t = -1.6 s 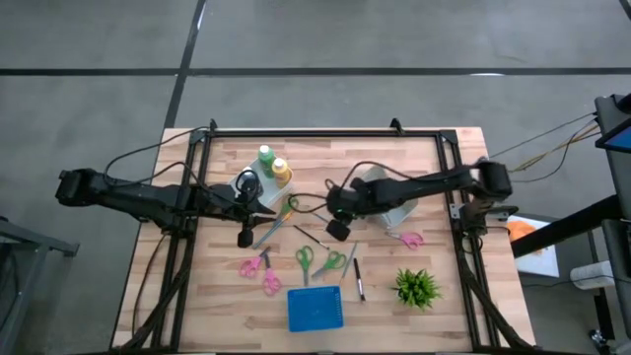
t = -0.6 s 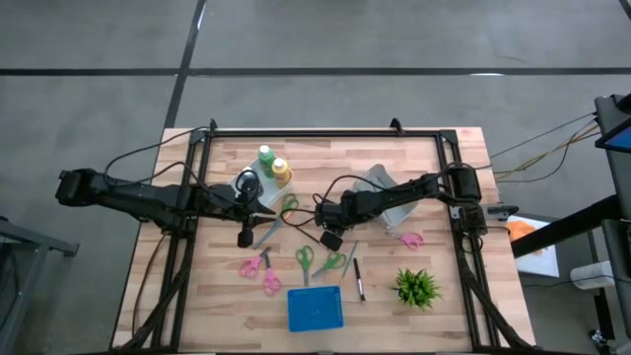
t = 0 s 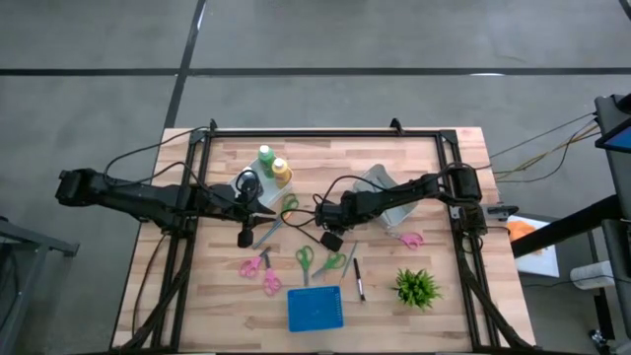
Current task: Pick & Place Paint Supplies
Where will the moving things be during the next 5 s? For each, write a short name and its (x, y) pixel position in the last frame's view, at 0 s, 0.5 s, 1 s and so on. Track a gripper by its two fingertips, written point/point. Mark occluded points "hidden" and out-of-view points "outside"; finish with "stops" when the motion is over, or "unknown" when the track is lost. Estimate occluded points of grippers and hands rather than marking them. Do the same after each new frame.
thin blue paintbrush: (319, 217) (321, 216) (325, 213) (332, 208) hidden hidden (374, 198) (375, 196) stops
robot's right gripper: (333, 224)/(333, 223) (333, 223)/(333, 223) (332, 218)/(332, 218) (347, 200)/(347, 199) (376, 193)/(376, 193) (388, 199)/(388, 199) (387, 201)/(387, 201) (385, 200)/(385, 200) (383, 202)/(387, 198) (379, 198)/(383, 195) (359, 200)/(362, 195)

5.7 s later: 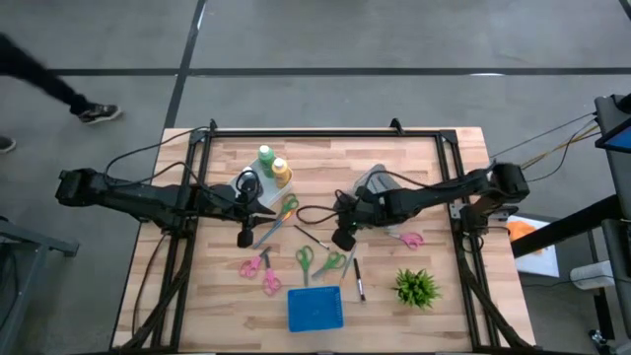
black paintbrush: (312, 238) (312, 238) (312, 238) (312, 238) (312, 238) (312, 238) (312, 237) (313, 234) (322, 225) (333, 218) hidden
robot's right gripper: (336, 221)/(338, 216) (315, 234)/(317, 229) (307, 240)/(309, 235) (307, 236)/(309, 231) (310, 237)/(312, 232) (311, 238)/(312, 234) (312, 236)/(312, 235) (310, 235)/(311, 234) (320, 219)/(320, 218) (348, 199)/(348, 198) (378, 190)/(379, 190)

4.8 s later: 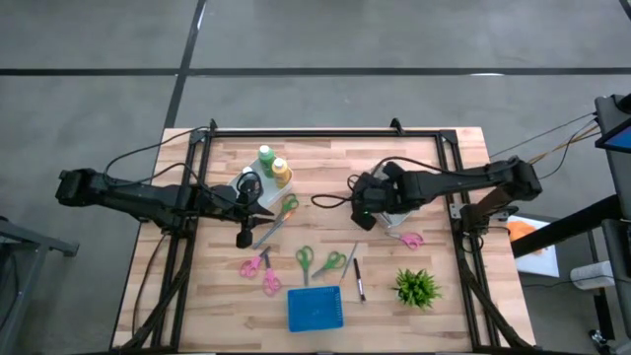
robot's right gripper: (367, 191)/(367, 191) (385, 193)/(386, 192) (385, 199)/(385, 199) (382, 200)/(383, 200) (380, 201)/(383, 198) (371, 195)/(373, 191) (366, 218)/(364, 213) (358, 240)/(354, 236) (355, 249)/(351, 245) stops

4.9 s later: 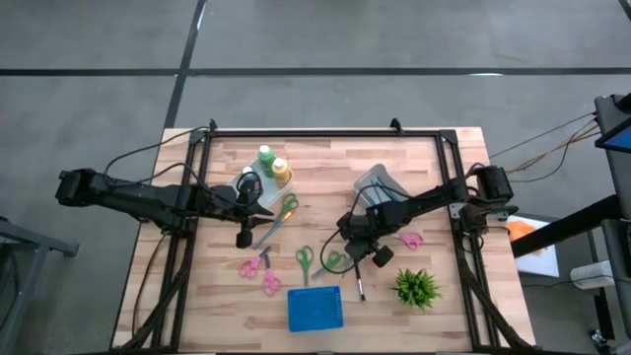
light blue paintbrush: (349, 261) (346, 261) (344, 262) (345, 256) (353, 241) (368, 223) (381, 209) stops
green scissors: (331, 263) (323, 261) (321, 262) (316, 257) (308, 249) stops
robot's right gripper: (356, 252)/(352, 248) (355, 252)/(354, 251) (355, 252)/(354, 251) (354, 249)/(353, 249) (353, 237)/(353, 237) (374, 211)/(375, 210) (396, 207)/(397, 207) stops

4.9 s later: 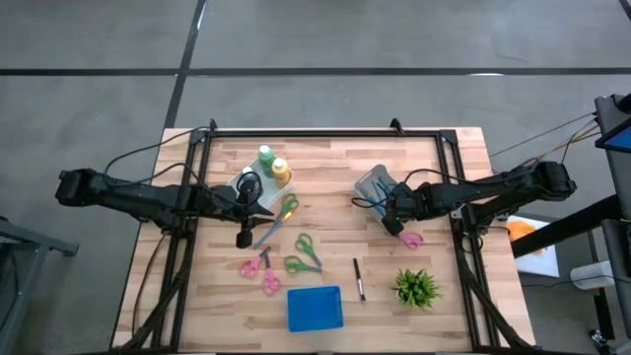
robot's left gripper: (274, 216)/(274, 221) (274, 216)/(274, 221) (274, 216)/(274, 221) (274, 216)/(274, 221) (274, 216)/(274, 221) (274, 216)/(274, 221) (274, 215)/(274, 221) (283, 200)/(284, 205) (274, 214)/(277, 218) (262, 223)/(272, 231) (262, 232)/(272, 240)
robot's right gripper: (397, 209)/(399, 207) (387, 203)/(389, 200) (351, 205)/(351, 201) (337, 204)/(336, 200) stops

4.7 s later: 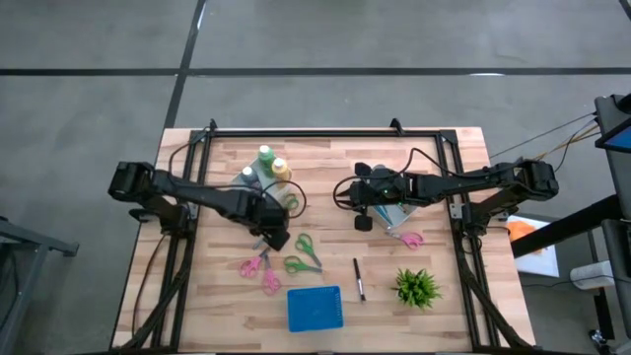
blue paintbrush with orange bristles: (273, 230) (273, 230) (272, 231) (272, 230) (272, 230) (282, 227) (293, 223) (305, 220) stops
robot's left gripper: (263, 228)/(273, 236) (262, 233)/(272, 240) (259, 236)/(264, 240) (261, 238)/(261, 238) (263, 239)/(264, 239) (277, 231)/(277, 232) (297, 222)/(297, 222) (307, 219)/(307, 220) (307, 223)/(307, 223) stops

